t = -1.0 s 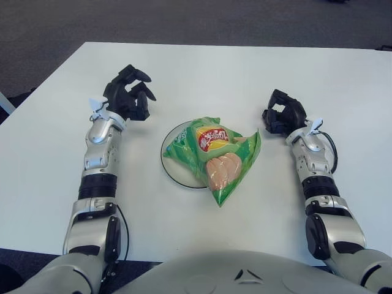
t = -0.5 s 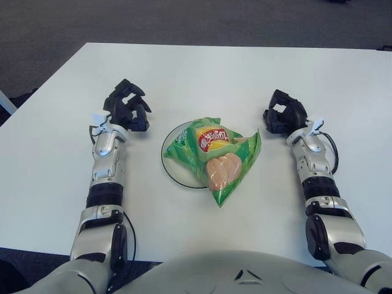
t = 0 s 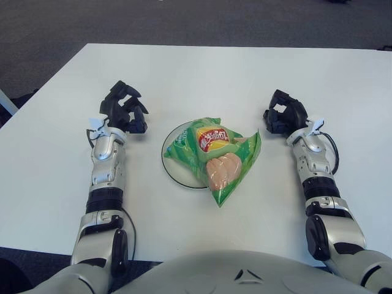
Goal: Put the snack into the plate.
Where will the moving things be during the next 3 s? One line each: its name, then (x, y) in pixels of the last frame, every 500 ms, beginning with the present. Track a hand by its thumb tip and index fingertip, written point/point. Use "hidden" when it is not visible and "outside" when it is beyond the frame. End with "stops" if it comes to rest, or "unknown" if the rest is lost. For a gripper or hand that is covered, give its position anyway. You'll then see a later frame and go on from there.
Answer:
left robot hand: (148, 113)/(140, 96) (150, 116)/(144, 99) (153, 120)/(148, 103) (154, 124)/(151, 105) (153, 127)/(151, 107) (151, 130)/(152, 108) (151, 130)/(152, 109)

